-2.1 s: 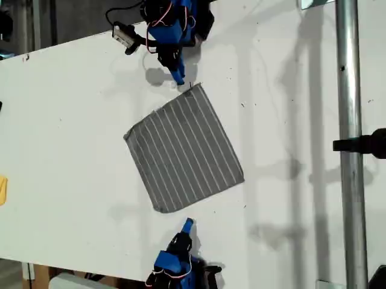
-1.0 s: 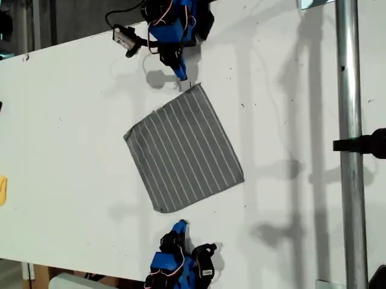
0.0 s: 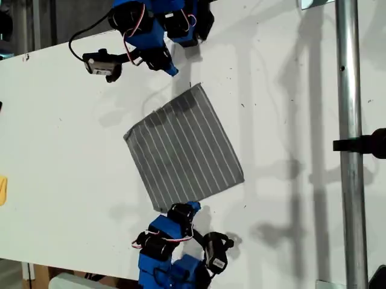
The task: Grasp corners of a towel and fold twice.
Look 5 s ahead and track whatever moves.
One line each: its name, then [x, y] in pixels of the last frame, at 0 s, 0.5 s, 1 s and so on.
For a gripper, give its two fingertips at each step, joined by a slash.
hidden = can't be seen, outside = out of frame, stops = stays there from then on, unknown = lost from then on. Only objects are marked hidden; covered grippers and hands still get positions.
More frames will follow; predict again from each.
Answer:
gray striped towel: [183, 151] [183, 151] [183, 151] [183, 151] [183, 150] [183, 150] [183, 150] [182, 151] [181, 153] [186, 156] [198, 162]
robot's left gripper: [197, 203]/[197, 203] [203, 196]/[206, 191] [202, 200]/[205, 193] [201, 203]/[204, 196] [201, 203]/[204, 196] [202, 196]/[207, 187] [215, 181]/[228, 166] [231, 178]/[241, 164] [228, 179]/[229, 179] [223, 193]/[223, 192] [238, 213]/[239, 213]
robot's right gripper: [173, 73]/[173, 73] [175, 73]/[167, 55] [188, 82]/[177, 64] [189, 85]/[180, 71] [191, 91]/[190, 90] [191, 92]/[191, 91] [190, 93]/[190, 93] [190, 93]/[190, 92] [190, 93]/[190, 93] [192, 99]/[192, 99] [229, 107]/[229, 107]

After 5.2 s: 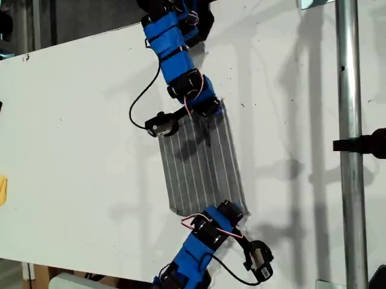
gray striped towel: [203, 164] [183, 166] [162, 169] [167, 169] [170, 169] [171, 168] [173, 167] [178, 166] stops
robot's left gripper: [232, 212]/[232, 212] [181, 211]/[181, 210] [161, 217]/[161, 216] [169, 217]/[169, 216] [182, 214]/[182, 214] [185, 225]/[185, 213] [180, 230]/[178, 221] [187, 224]/[186, 222] [200, 227]/[200, 227] [214, 235]/[214, 234] [214, 234]/[214, 233]
robot's right gripper: [213, 107]/[213, 106] [162, 118]/[162, 118] [133, 124]/[133, 124] [155, 124]/[155, 124] [165, 121]/[164, 121] [164, 118]/[160, 111] [152, 91]/[150, 77] [173, 73]/[175, 60] [173, 72]/[177, 58] [168, 78]/[169, 62] [152, 97]/[148, 78]

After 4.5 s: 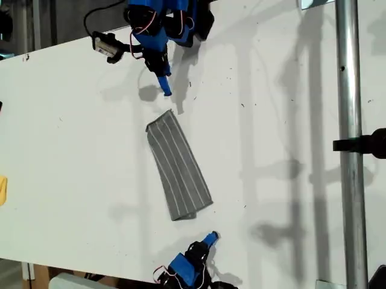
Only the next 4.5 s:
gray striped towel: [178, 166] [178, 166] [178, 166] [179, 166] [186, 111] [185, 123] [183, 134] [182, 142] stops
robot's right gripper: [166, 79]/[167, 63] [152, 98]/[148, 79] [160, 124]/[155, 107] [167, 136]/[167, 135] [172, 76]/[172, 75] [170, 106]/[170, 105] [161, 142]/[159, 133] [144, 141]/[140, 125] [155, 91]/[158, 77] [171, 76]/[171, 75]

